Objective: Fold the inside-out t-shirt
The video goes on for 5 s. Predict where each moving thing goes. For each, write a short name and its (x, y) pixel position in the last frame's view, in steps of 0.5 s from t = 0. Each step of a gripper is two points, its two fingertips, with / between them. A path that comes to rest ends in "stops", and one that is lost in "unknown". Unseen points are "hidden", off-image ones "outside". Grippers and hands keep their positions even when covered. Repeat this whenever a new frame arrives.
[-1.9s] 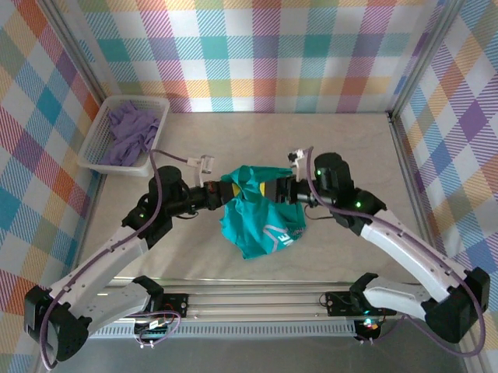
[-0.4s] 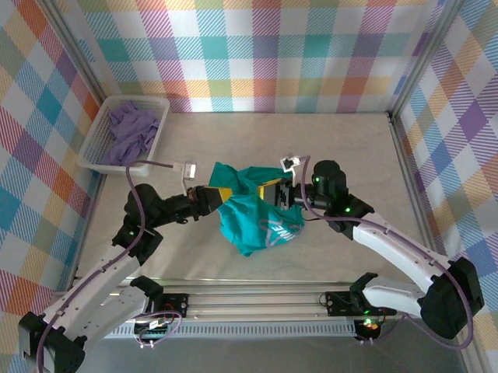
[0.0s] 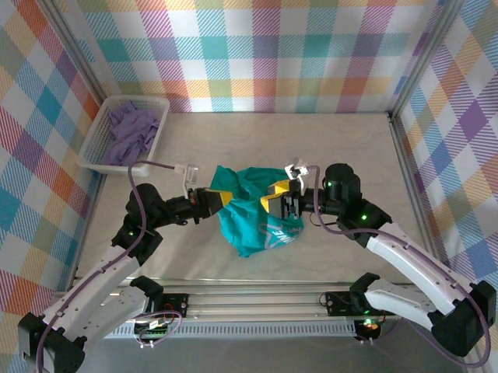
robot's left gripper: (231, 194)/(231, 194) (231, 195)/(231, 195) (229, 194)/(229, 194) (214, 194)/(225, 197) (206, 192)/(215, 197) (233, 192)/(243, 200) (235, 192)/(242, 197) (237, 196)/(237, 196) (231, 203)/(232, 203) (237, 214)/(240, 218) (233, 196)/(241, 203)
robot's right gripper: (262, 200)/(268, 191) (244, 192)/(249, 185) (259, 183)/(259, 183) (256, 186)/(256, 186) (255, 184)/(255, 184) (253, 184)/(253, 184) (254, 184)/(254, 184) (261, 180)/(261, 180) (262, 180)/(262, 180) stops

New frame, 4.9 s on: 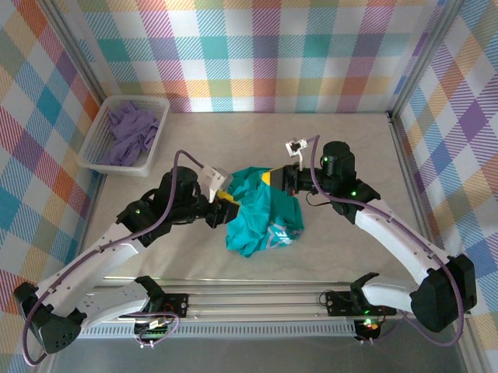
robot's left gripper: (233, 199)/(240, 206) (242, 202)/(247, 206) (240, 205)/(240, 205) (247, 220)/(249, 223) (220, 209)/(235, 218) (234, 208)/(249, 211) (242, 198)/(244, 199) (244, 214)/(245, 215) (248, 233)/(249, 235) (244, 231)/(245, 233) (244, 231)/(245, 233)
robot's right gripper: (263, 176)/(263, 176) (263, 176)/(263, 176) (265, 176)/(265, 176) (265, 177)/(265, 177) (265, 177)/(265, 177) (265, 175)/(265, 175) (269, 178)/(269, 178) (274, 204)/(286, 195) (247, 187)/(260, 181) (243, 198)/(255, 193) (246, 204)/(252, 199)

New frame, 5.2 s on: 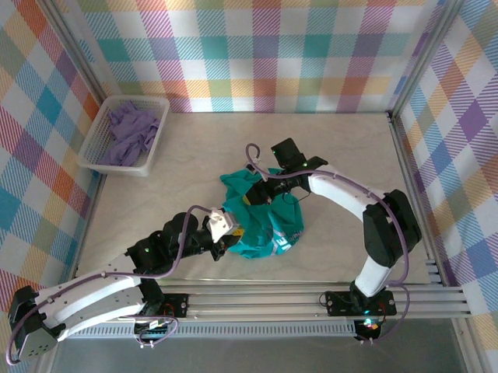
robot's left gripper: (243, 229)/(243, 230) (233, 192)/(233, 193) (251, 238)/(252, 241) (251, 245)/(251, 249) (241, 241)/(244, 248) (238, 230)/(244, 240) (231, 211)/(247, 225) (234, 213)/(250, 221) (241, 221)/(248, 223) (242, 222)/(248, 224) (205, 193)/(205, 193)
robot's right gripper: (245, 200)/(245, 199) (267, 176)/(267, 176) (287, 219)/(293, 216) (263, 218)/(275, 207) (261, 218)/(264, 214) (267, 205)/(268, 204) (267, 196)/(268, 196) (267, 195)/(267, 195) (267, 195)/(267, 195) (266, 194)/(266, 194) (260, 183)/(271, 177)

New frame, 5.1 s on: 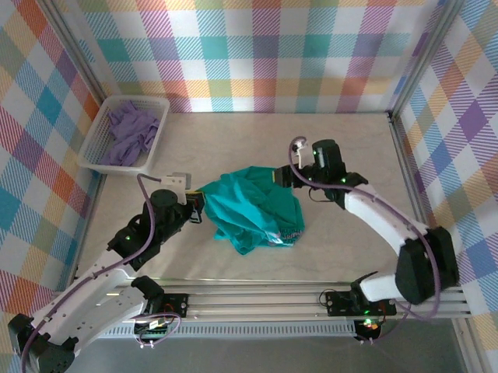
teal t-shirt: (255, 208) (254, 208) (238, 177) (244, 186) (255, 205) (255, 204) (244, 185) (257, 197) stops
robot's left gripper: (201, 193)/(201, 193) (196, 198)/(197, 198) (152, 152)/(152, 152) (178, 185)/(178, 185) (179, 188)/(180, 188) (181, 186)/(182, 186) (170, 161)/(171, 161) (172, 182)/(172, 182) stops
robot's right gripper: (273, 174)/(286, 171) (278, 184)/(280, 184) (335, 127)/(335, 127) (314, 209)/(328, 210) (272, 188)/(285, 187) (271, 178)/(271, 178) (283, 182)/(290, 179) (281, 210)/(295, 207) (287, 208)/(292, 209) (275, 161)/(278, 161) (278, 187)/(290, 186)

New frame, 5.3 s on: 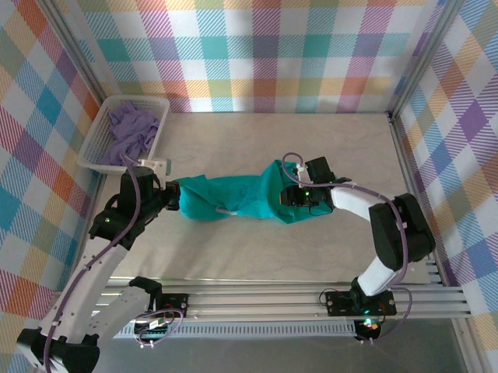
teal t-shirt: (258, 196) (258, 196) (257, 195) (249, 193) (243, 192) (244, 197) (245, 200) (245, 200) (245, 199) (243, 193) (241, 187)
robot's left gripper: (175, 185)/(175, 185) (175, 184)/(175, 184) (175, 185)/(176, 185) (176, 185)/(176, 185) (152, 169)/(153, 169) (157, 171)/(157, 171) (160, 173)/(160, 173) (161, 172)/(162, 172) (163, 172)/(163, 172) (159, 168)/(159, 168) (74, 112)/(75, 112)
robot's right gripper: (282, 199)/(293, 199) (275, 191)/(284, 191) (278, 193)/(285, 193) (291, 185)/(291, 185) (301, 184)/(301, 184) (288, 203)/(297, 200) (292, 209)/(301, 208) (289, 205)/(297, 204) (293, 200)/(294, 200) (305, 179)/(305, 179) (361, 123)/(361, 123)

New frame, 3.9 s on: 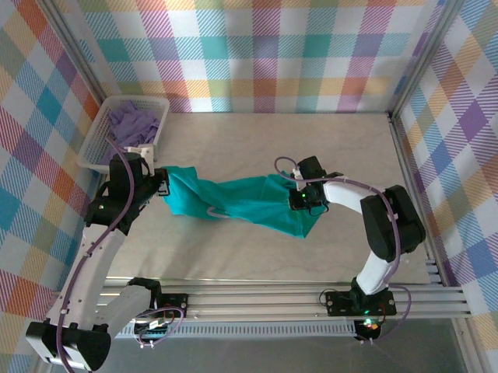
teal t-shirt: (246, 200) (244, 195) (242, 189) (240, 183) (250, 194) (248, 187) (249, 179) stops
robot's left gripper: (162, 172)/(163, 172) (162, 171)/(163, 171) (104, 121)/(104, 121) (50, 98)/(51, 98) (171, 103)/(171, 103) (178, 133)/(197, 128) (282, 202)/(292, 218) (314, 208)/(318, 225) (321, 216)/(322, 223) (312, 218)/(312, 218) (301, 211)/(301, 211)
robot's right gripper: (293, 204)/(294, 204) (301, 187)/(301, 187) (342, 127)/(342, 127) (393, 129)/(393, 129) (324, 111)/(324, 111) (311, 142)/(324, 140) (336, 201)/(348, 206) (335, 210)/(344, 215) (338, 212)/(339, 213) (331, 202)/(331, 202) (321, 187)/(324, 189)

